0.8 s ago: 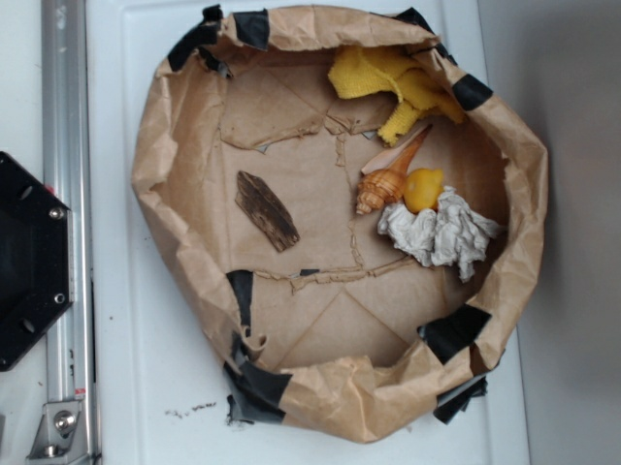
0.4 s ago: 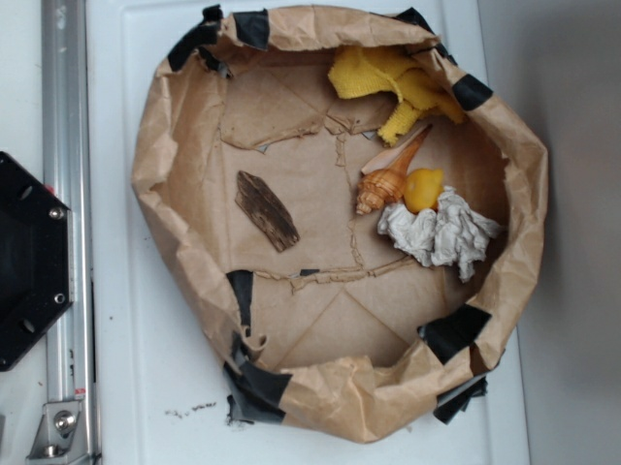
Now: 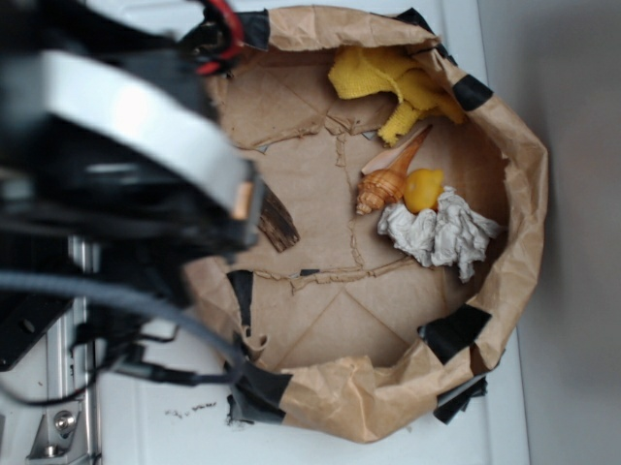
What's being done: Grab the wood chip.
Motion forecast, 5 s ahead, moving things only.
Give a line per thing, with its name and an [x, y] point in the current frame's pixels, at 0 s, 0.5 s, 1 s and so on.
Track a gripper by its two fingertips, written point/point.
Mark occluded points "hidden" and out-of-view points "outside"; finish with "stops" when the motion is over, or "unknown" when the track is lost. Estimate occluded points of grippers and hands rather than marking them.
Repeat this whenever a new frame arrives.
brown wood chip: [267, 210] hidden [267, 210] hidden hidden hidden [275, 223] [276, 223] [276, 223] hidden hidden
robot's right gripper: [193, 148]/[181, 269] [272, 134]/[242, 227] [283, 107]/[262, 188] [255, 158]/[226, 236] [240, 186]/[212, 261] [259, 190]/[245, 248] [261, 182]/[256, 210] [263, 137]/[252, 199] [308, 142]/[264, 214] [316, 169]/[263, 228] [321, 174]/[270, 232]

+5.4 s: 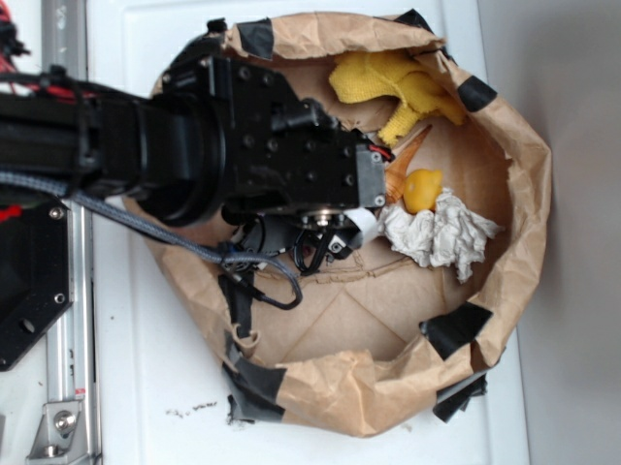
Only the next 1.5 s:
robot's right gripper: [315, 187]/[267, 243] [297, 200]/[268, 238] [283, 196]/[258, 235] [275, 185]/[258, 231]

